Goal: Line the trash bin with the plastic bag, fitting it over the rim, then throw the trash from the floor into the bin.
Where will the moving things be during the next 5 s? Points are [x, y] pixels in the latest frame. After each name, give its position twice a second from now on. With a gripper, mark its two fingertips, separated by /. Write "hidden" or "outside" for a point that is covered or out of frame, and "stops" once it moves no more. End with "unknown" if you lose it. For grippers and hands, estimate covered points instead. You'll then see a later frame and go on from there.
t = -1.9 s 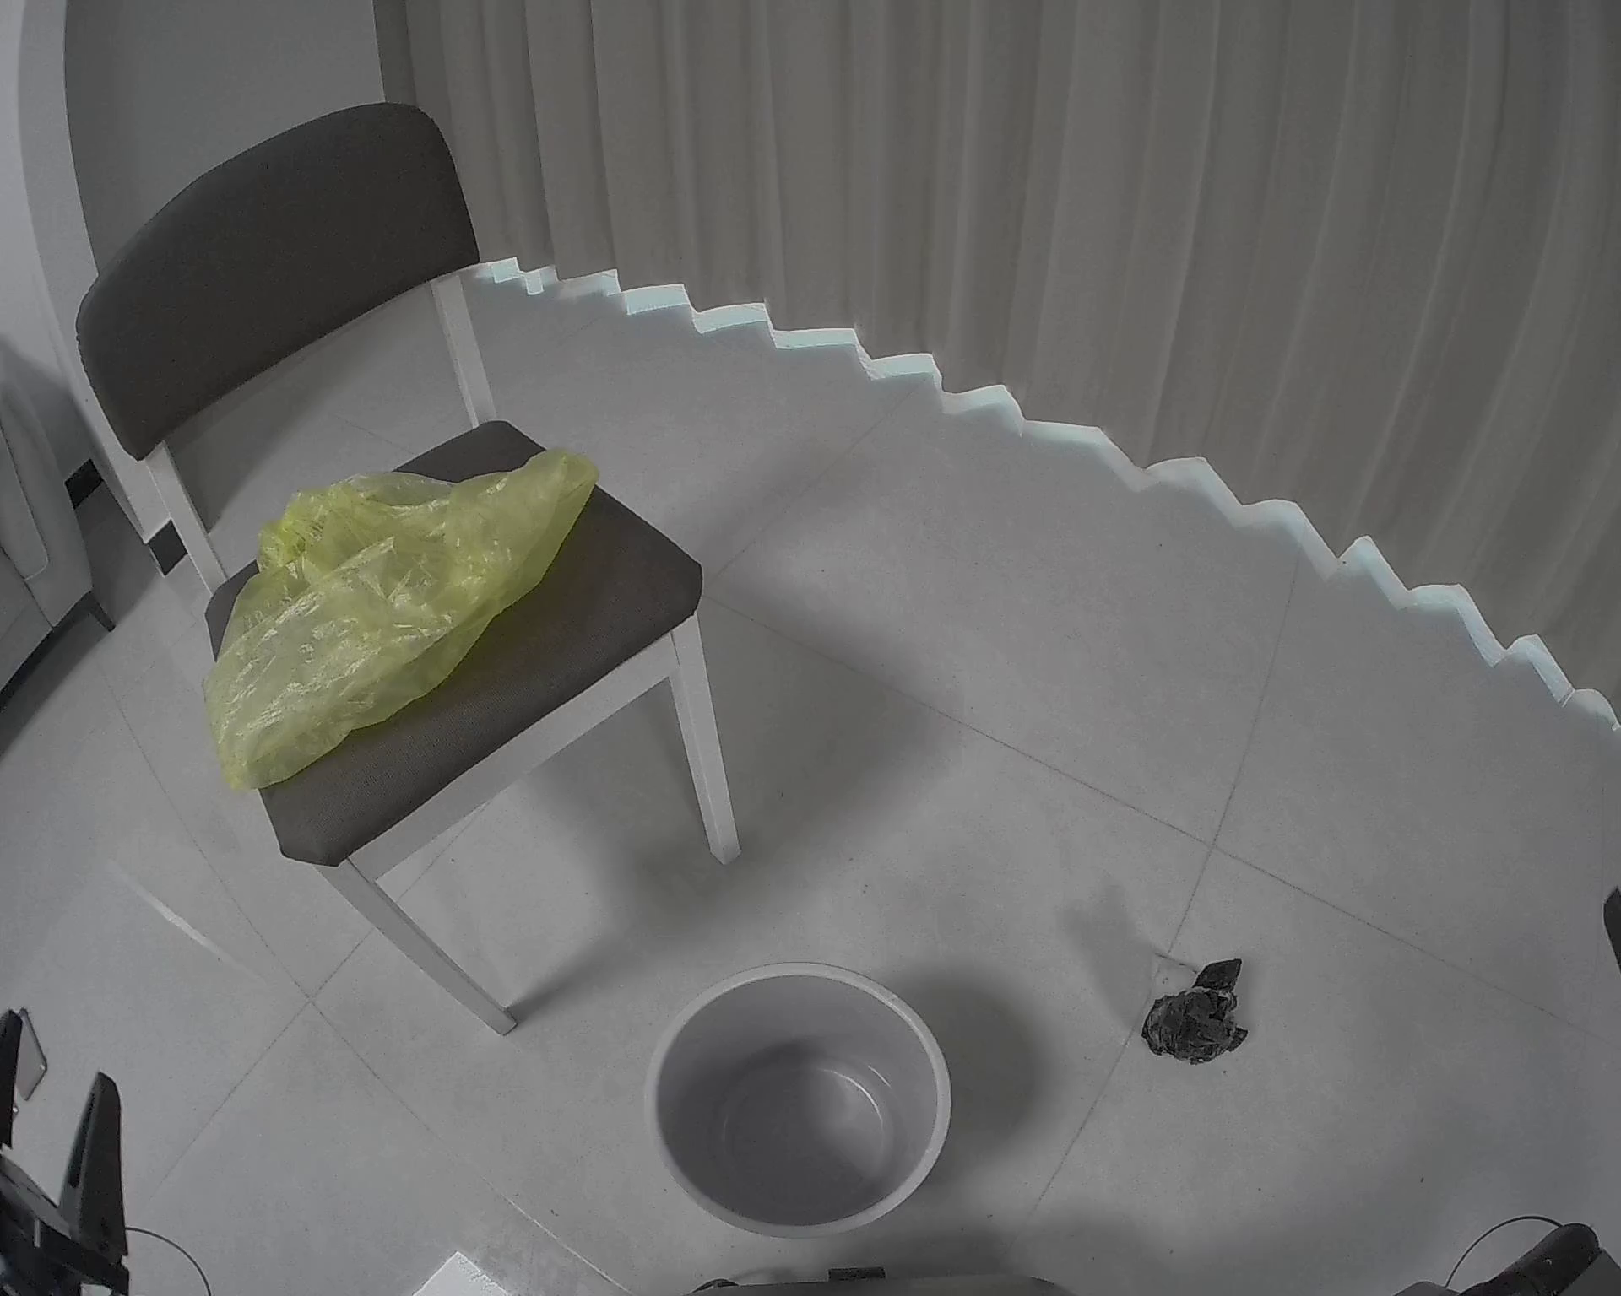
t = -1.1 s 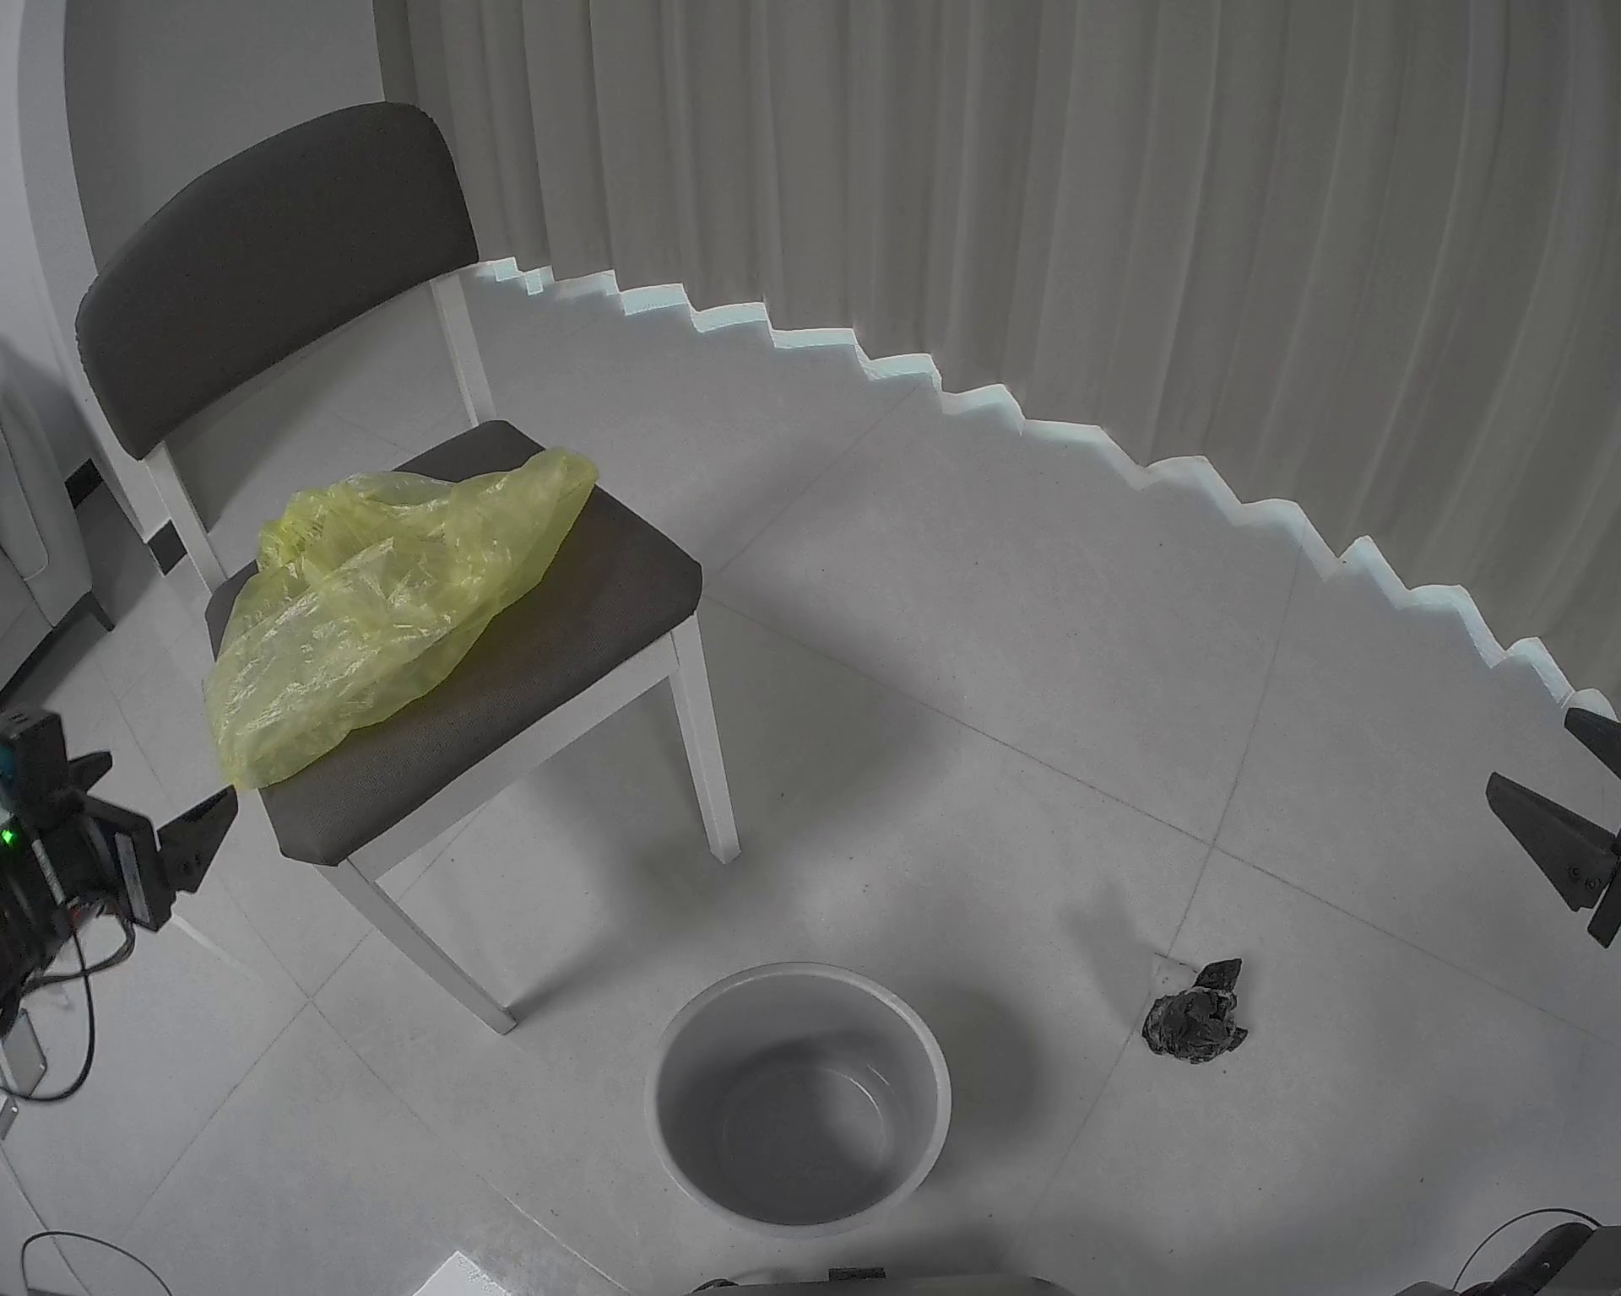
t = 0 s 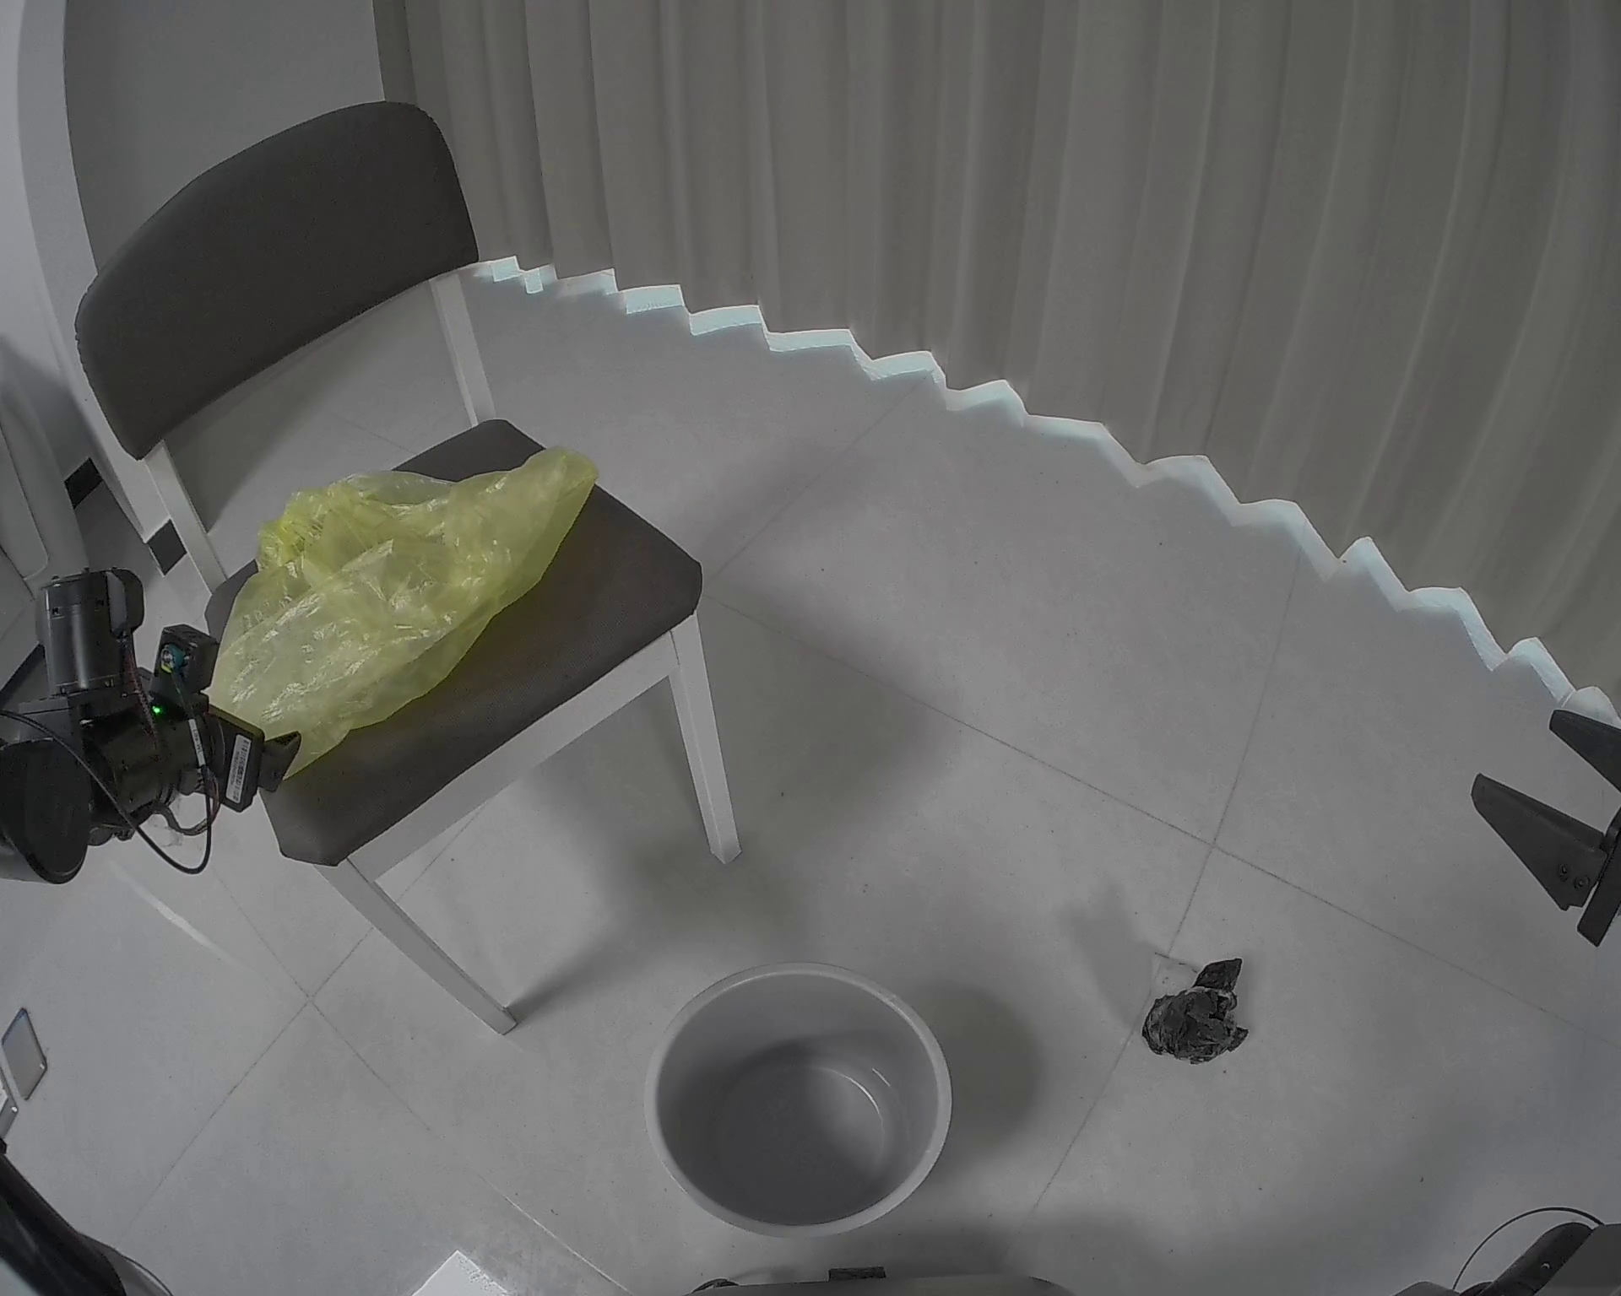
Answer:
yellow plastic bag: [385, 602] [398, 591] [440, 558] [584, 565] [766, 586] [866, 590] [832, 564] [805, 553] [818, 561] [877, 681] [871, 774]
robot's left gripper: [195, 694]/[296, 747] [262, 715]/[267, 718] [322, 575]/[328, 578] [503, 353]/[511, 359] [646, 319]/[656, 326] [695, 294]/[705, 301] [692, 210]/[703, 216] [670, 188]/[681, 193] [660, 175]/[670, 180] [644, 385]/[654, 392] [543, 590]/[552, 593]
robot's right gripper: [1482, 781]/[1555, 724] [1478, 782]/[1552, 726] [1466, 797]/[1536, 735] [1403, 742]/[1467, 692] [1308, 530]/[1381, 547] [1199, 615]/[1289, 623] [1156, 702]/[1245, 700] [1081, 732]/[1175, 728] [1093, 759]/[1156, 755] [1143, 779]/[1148, 779] [1154, 858]/[1159, 857]

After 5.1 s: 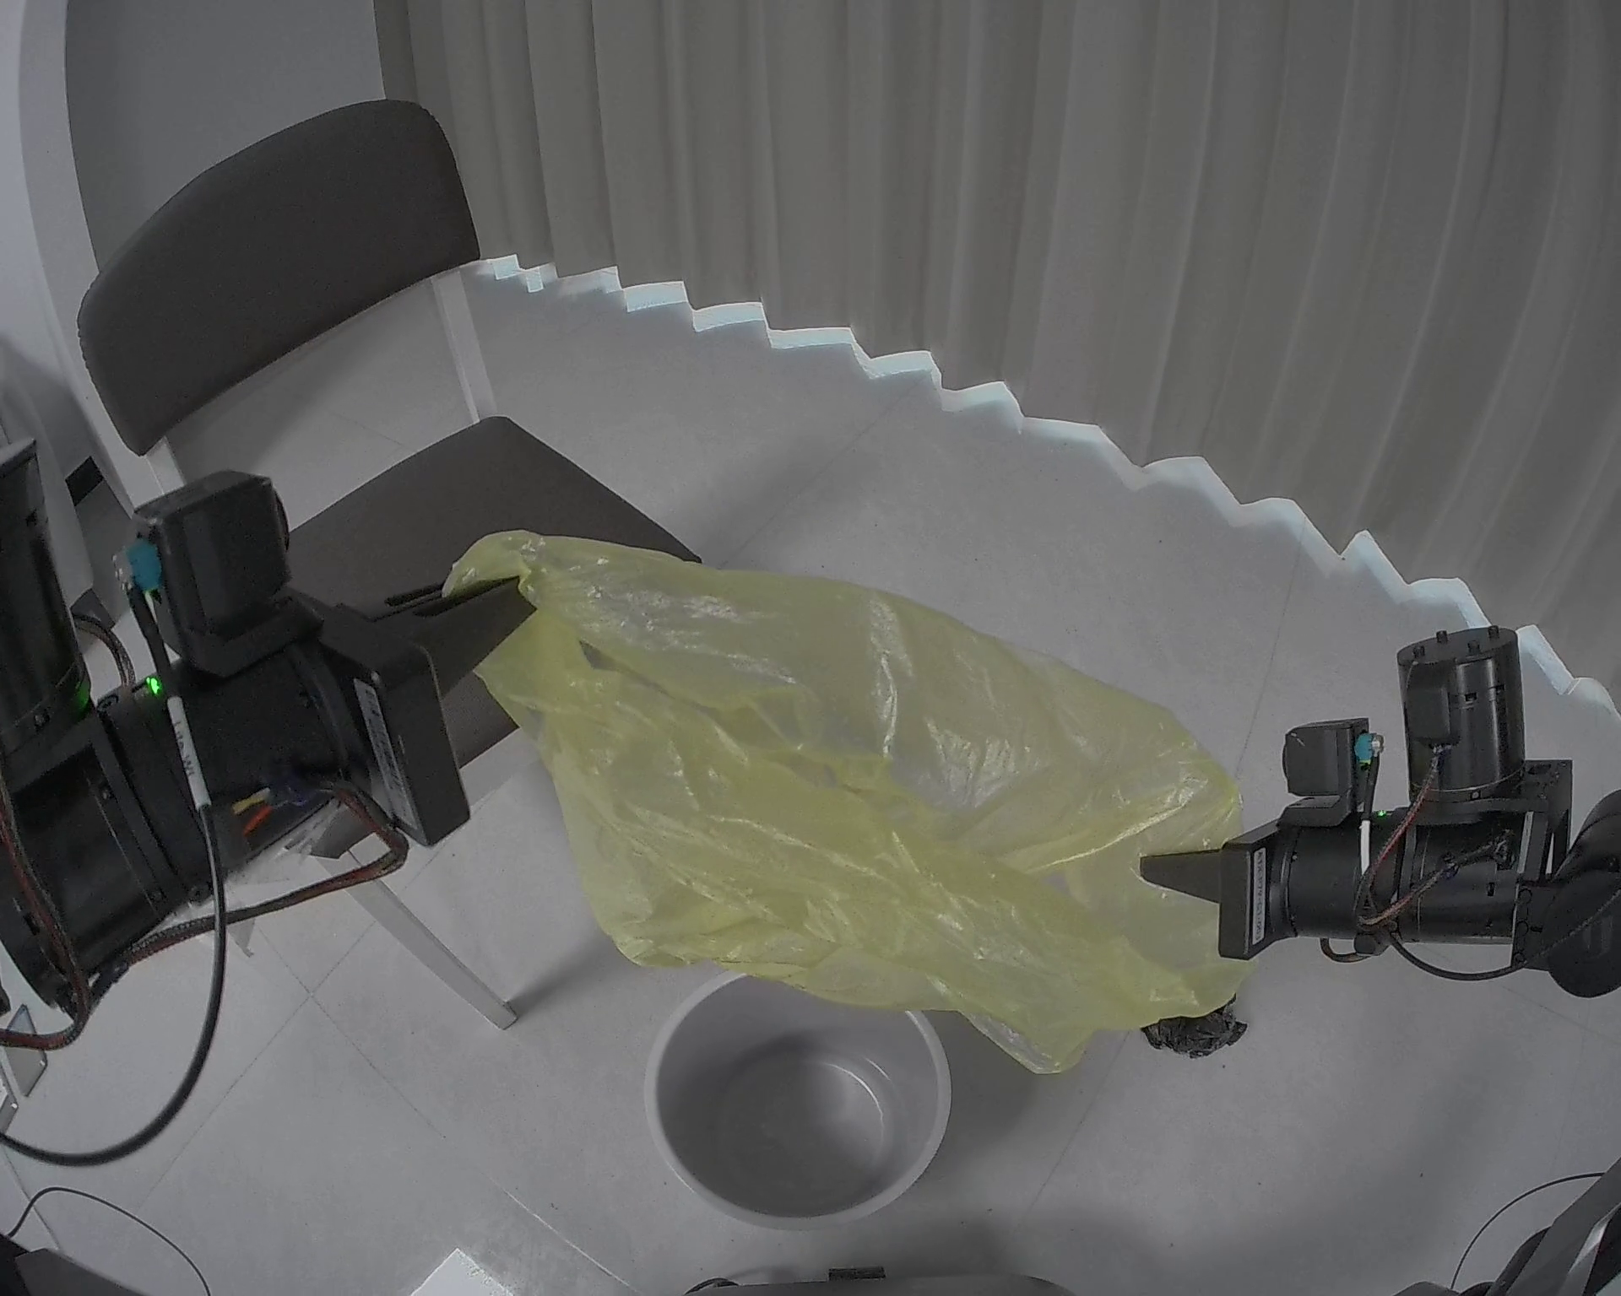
yellow plastic bag: [866, 790] [843, 798] [850, 858] [858, 921] [837, 944] [809, 971] [809, 1016] [807, 1042] [810, 1048] [813, 1033] [826, 1056]
robot's left gripper: [534, 592]/[543, 595] [500, 604]/[509, 607] [544, 655]/[552, 655] [603, 866]/[610, 867] [596, 878]/[602, 879] [554, 943]/[559, 944] [588, 1024]/[593, 1025] [560, 1072]/[565, 1074] stops
robot's right gripper: [1148, 868]/[1153, 867] [1139, 865]/[1144, 863] [1111, 874]/[1116, 872] [1056, 906]/[1061, 904] [1004, 919]/[1009, 918] [945, 928]/[950, 927] [949, 986]/[953, 984] [967, 1007]/[971, 1006] [983, 1022]/[987, 1021] [988, 1005]/[993, 1004] [1034, 1049]/[1038, 1047]

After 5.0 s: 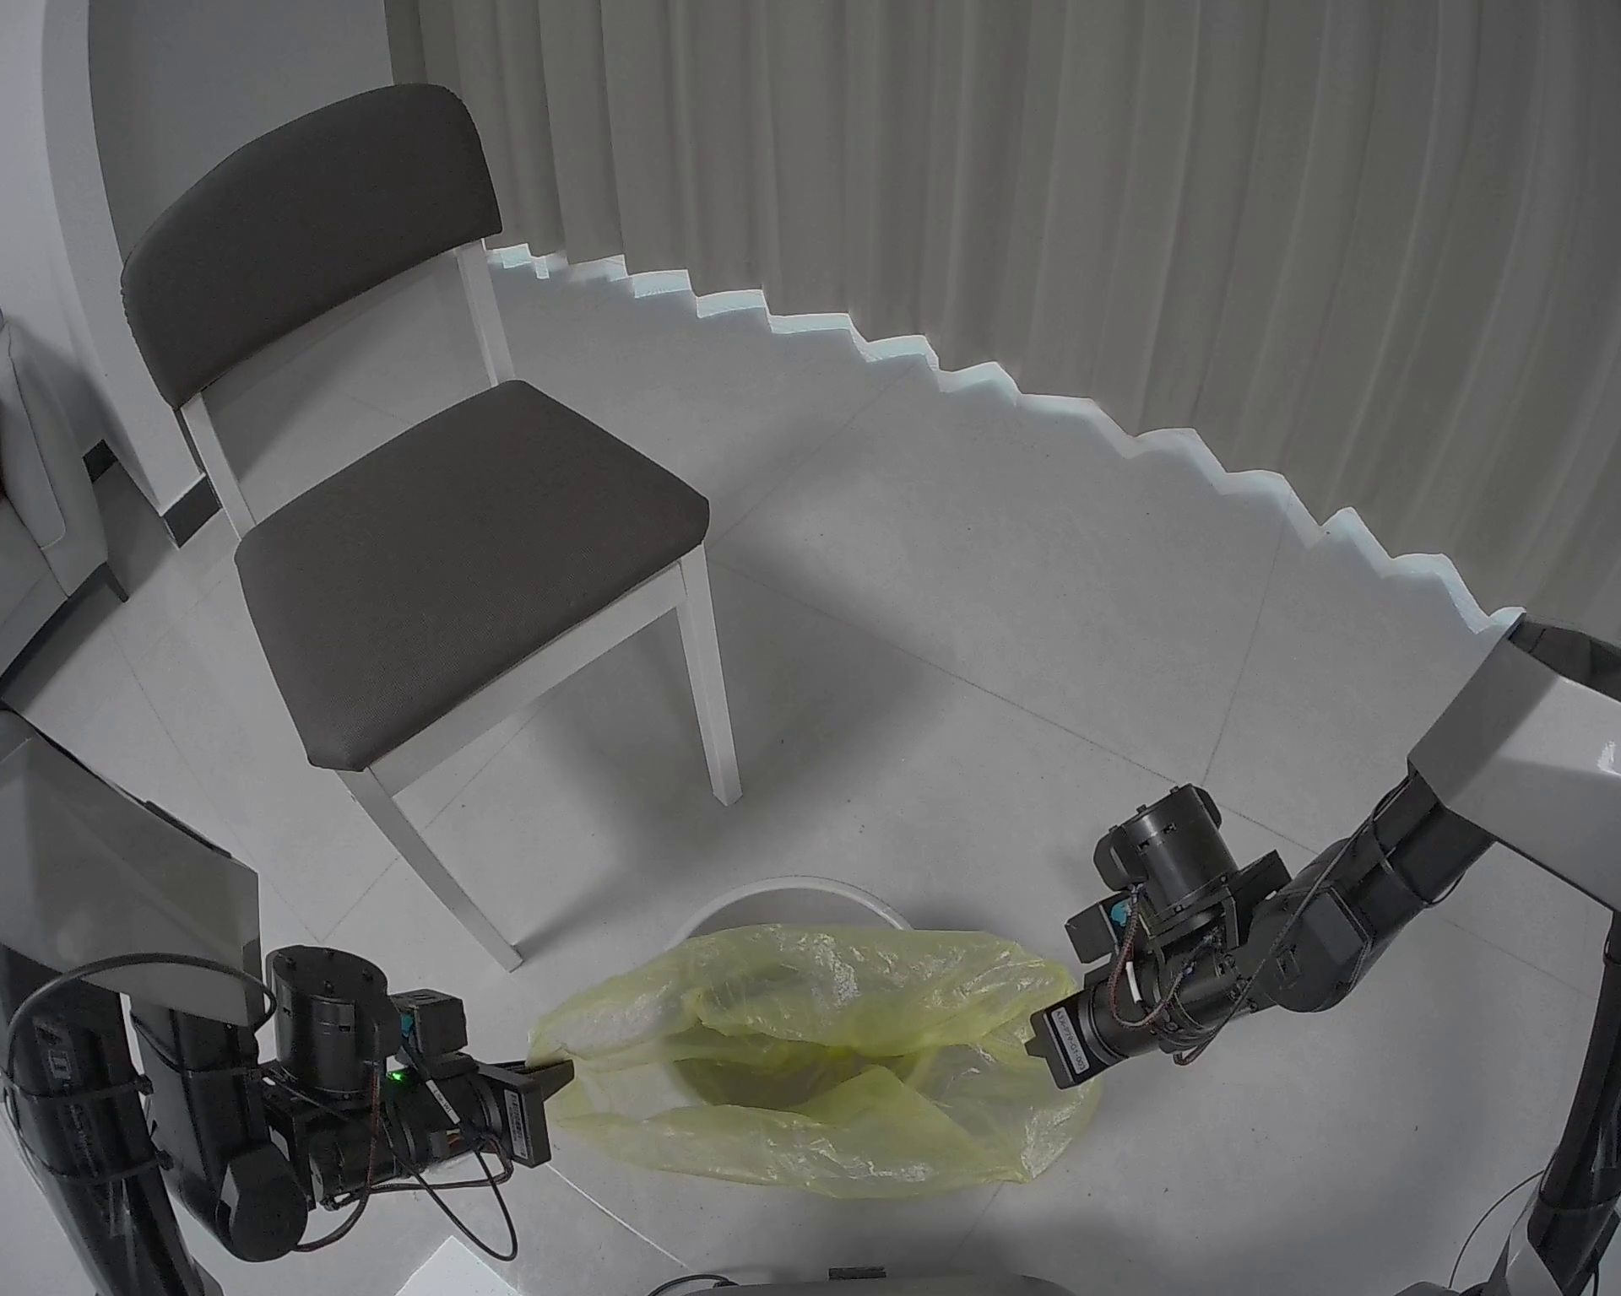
yellow plastic bag: [826, 1056] [822, 1048] [822, 1033] [820, 1024] [814, 1020] [810, 1018] [807, 1018] [803, 1007] [798, 980] stops
robot's left gripper: [568, 1074]/[573, 1076] [578, 1095]/[584, 1096] [595, 1040]/[599, 1041] [591, 1034]/[596, 1035] [574, 1034]/[637, 1046] [552, 1038]/[656, 1060] [543, 1035]/[649, 1055] [538, 1028]/[643, 1046] [535, 1035]/[641, 1053] [531, 1046]/[637, 1065] [532, 1054]/[637, 1071]
robot's right gripper: [1034, 1049]/[1038, 1047] [1018, 1050]/[1023, 1047] [1018, 1006]/[1022, 1004] [985, 1015]/[1072, 977] [947, 908]/[1046, 865] [854, 896]/[948, 844] [852, 942]/[913, 906] [876, 879]/[880, 877] [861, 806]/[865, 804] [843, 809]/[847, 807] [850, 835]/[854, 832]

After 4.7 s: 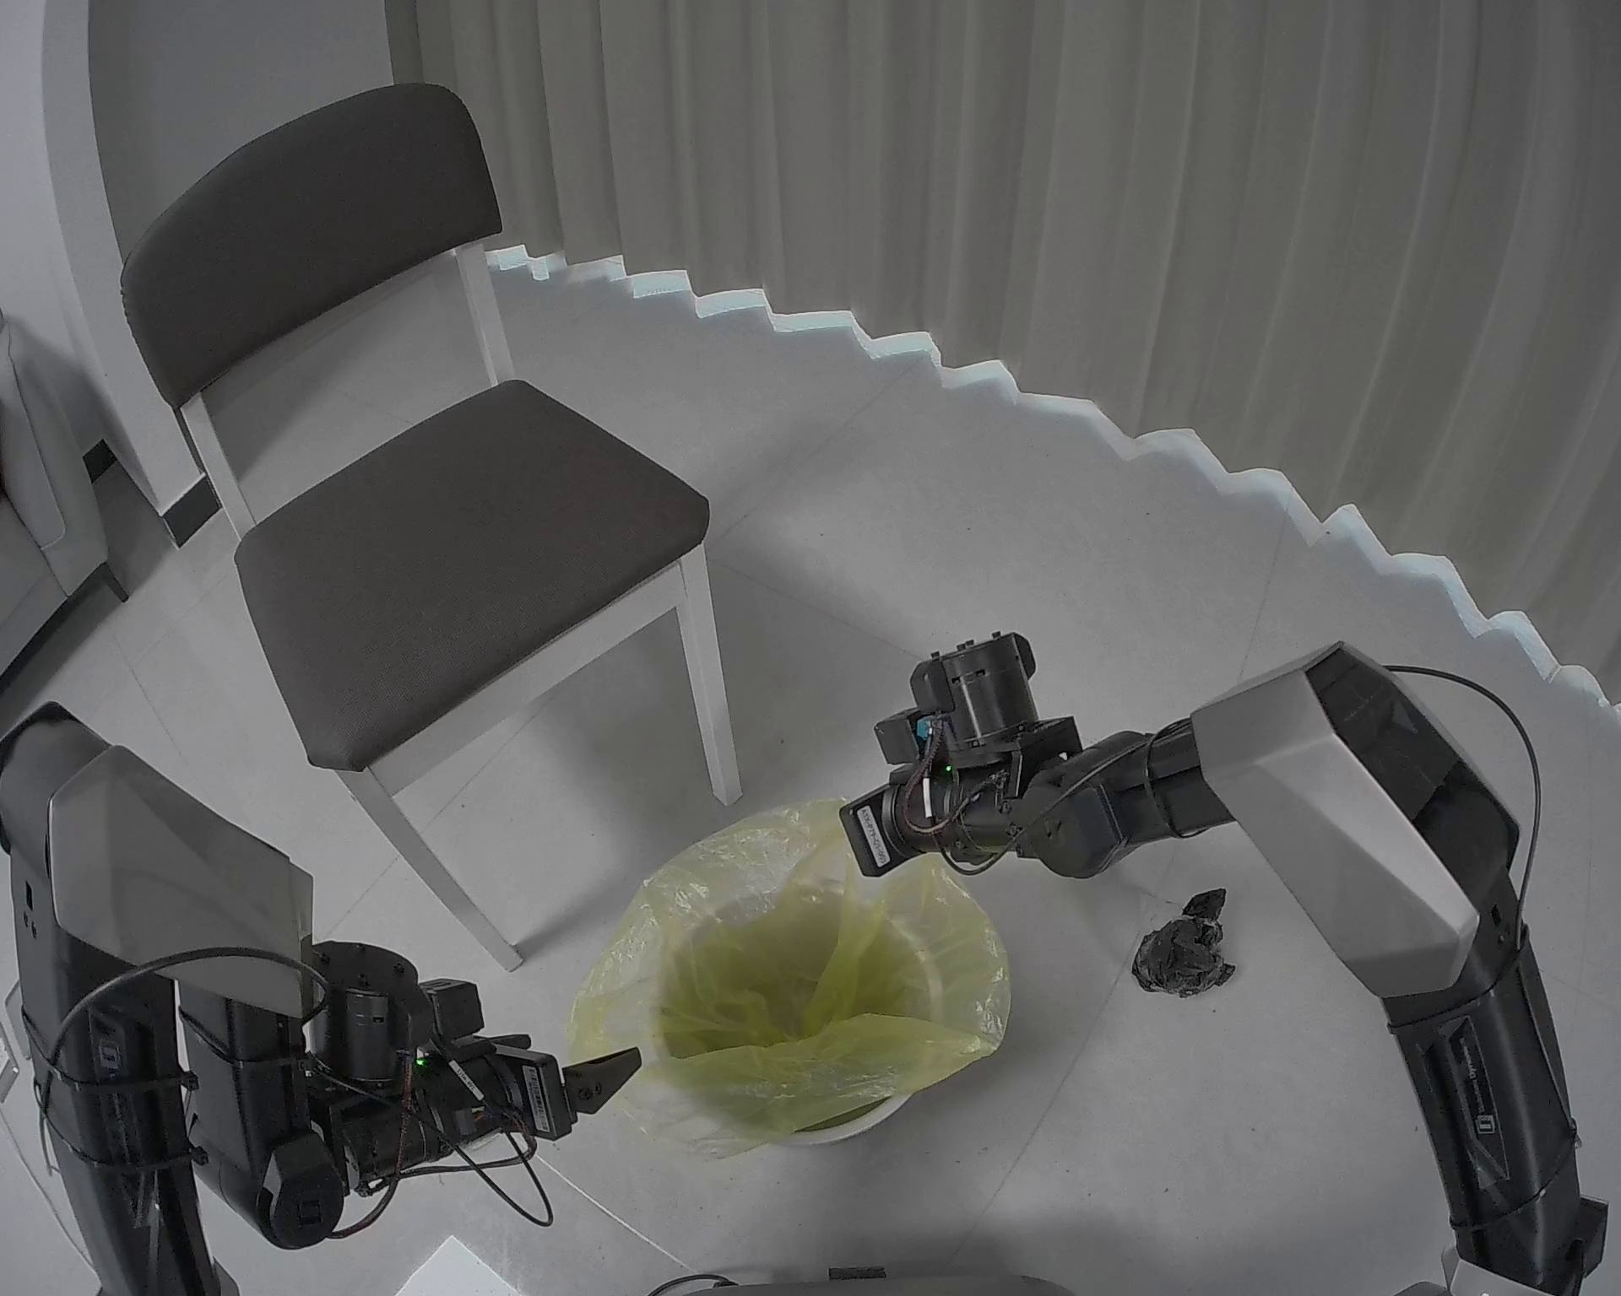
robot's left gripper: [532, 1048]/[638, 1066] [532, 1056]/[638, 1073] [547, 1068]/[653, 1085] [550, 1076]/[660, 1093] [540, 1063]/[652, 1079] [534, 1063]/[647, 1077] [537, 1065]/[650, 1080] [539, 1061]/[651, 1076] [535, 1062]/[648, 1077] [526, 1054]/[639, 1066] [526, 1052]/[639, 1065]
robot's right gripper: [850, 817]/[854, 815] [848, 848]/[852, 846] [813, 865]/[904, 820] [807, 951]/[902, 891] [744, 1051]/[833, 979] [857, 947]/[948, 887] [870, 967]/[958, 906] [922, 920]/[1011, 866] [792, 968]/[884, 892] [769, 1012]/[852, 930] [737, 1110]/[810, 1016]

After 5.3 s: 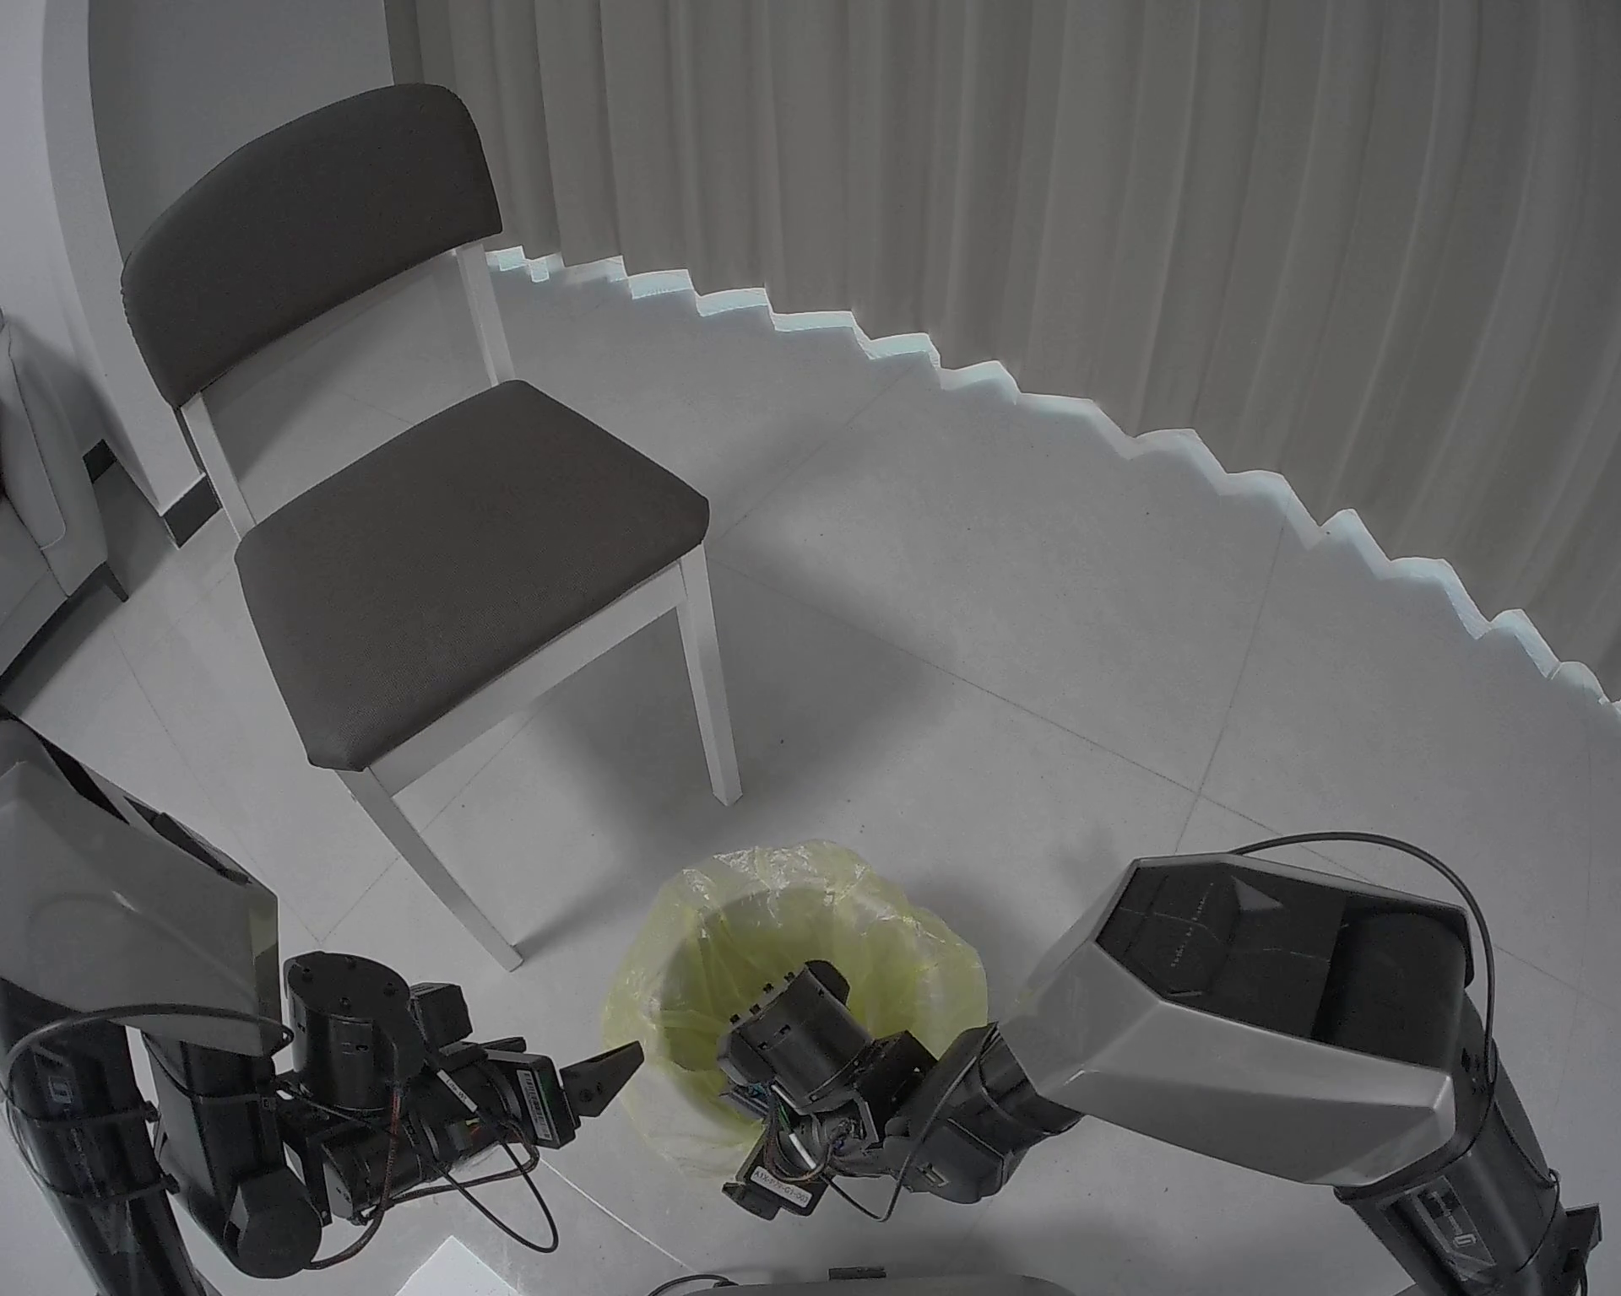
robot's left gripper: [526, 1050]/[639, 1061] [528, 1048]/[641, 1059] [534, 1052]/[648, 1063] [543, 1064]/[656, 1075] [547, 1029]/[657, 1043] [535, 1021]/[642, 1035] [539, 1021]/[646, 1036] [530, 1025]/[637, 1038] [517, 1021]/[627, 1035] [508, 1012]/[620, 1023] [528, 1029]/[640, 1042]
robot's right gripper: [732, 1183]/[797, 1084] [765, 1063]/[850, 971] [817, 1052]/[895, 964] [831, 1133]/[898, 1036] [897, 1010]/[978, 922] [989, 942]/[1069, 867] [975, 971]/[1045, 894] [992, 903]/[1070, 820] [858, 1014]/[929, 910] [865, 1124]/[918, 1019] [852, 1156]/[900, 1047]

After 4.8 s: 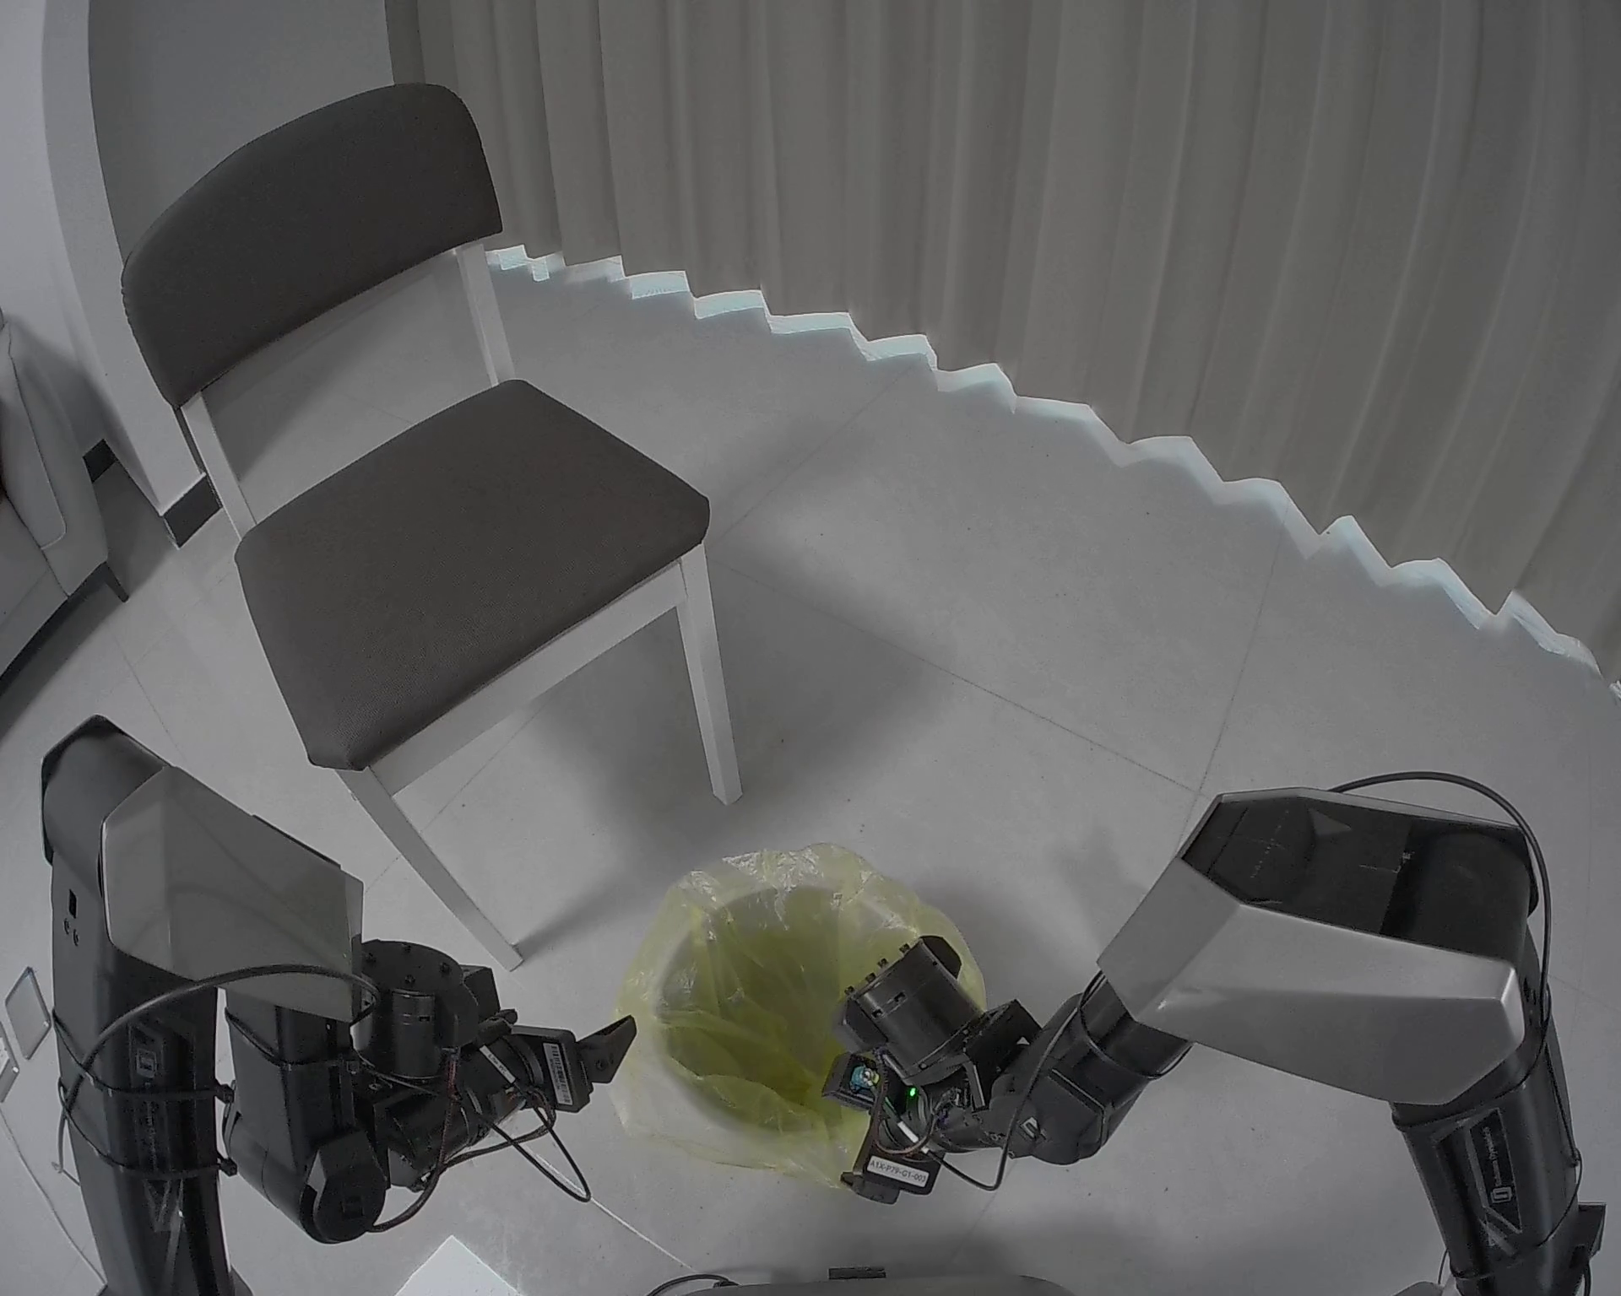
robot's left gripper: [519, 1021]/[632, 1033] [555, 1032]/[666, 1048] [544, 1033]/[651, 1067] [534, 1050]/[642, 1087] [560, 1060]/[669, 1101] [553, 1073]/[663, 1110] [555, 1077]/[665, 1112] [555, 1078]/[665, 1110] [554, 1075]/[665, 1107] [551, 1068]/[664, 1097] [550, 1066]/[665, 1093]
robot's right gripper: [851, 1172]/[897, 1062] [875, 1092]/[935, 985] [957, 982]/[1030, 889] [965, 990]/[1035, 903] [979, 1033]/[1042, 945] [946, 982]/[1017, 879] [862, 1057]/[923, 951] [870, 1175]/[914, 1065] [896, 1132]/[950, 1015] [1008, 1022]/[1083, 914] [1141, 938]/[1220, 863]

